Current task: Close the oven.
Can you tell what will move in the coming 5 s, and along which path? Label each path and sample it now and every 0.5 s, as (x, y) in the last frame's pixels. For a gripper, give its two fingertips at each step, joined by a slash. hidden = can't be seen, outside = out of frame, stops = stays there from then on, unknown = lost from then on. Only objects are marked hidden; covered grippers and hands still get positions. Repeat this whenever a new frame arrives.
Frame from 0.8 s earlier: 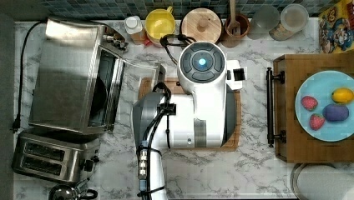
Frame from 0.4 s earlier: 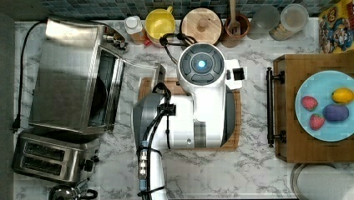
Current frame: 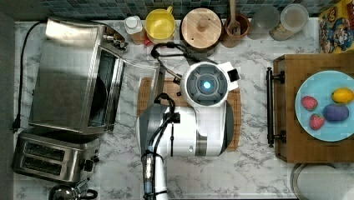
gripper: (197, 89)/(192, 87) (190, 105)/(185, 104) (187, 101)/(182, 99) (182, 95)/(179, 93) (177, 103)/(174, 102) (164, 108)/(160, 107) (162, 106)/(158, 105) (161, 105)/(158, 104) (161, 105)/(157, 104) (155, 102)/(152, 102) (149, 99)/(145, 99)

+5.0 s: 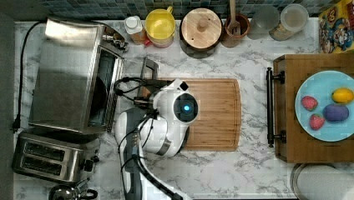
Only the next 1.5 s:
glass toaster oven door: (132, 96) (124, 94) (111, 90) (105, 89)
gripper: (149, 99)/(145, 99) (134, 95)/(129, 96) (111, 92)/(106, 92) (92, 95)/(87, 95)

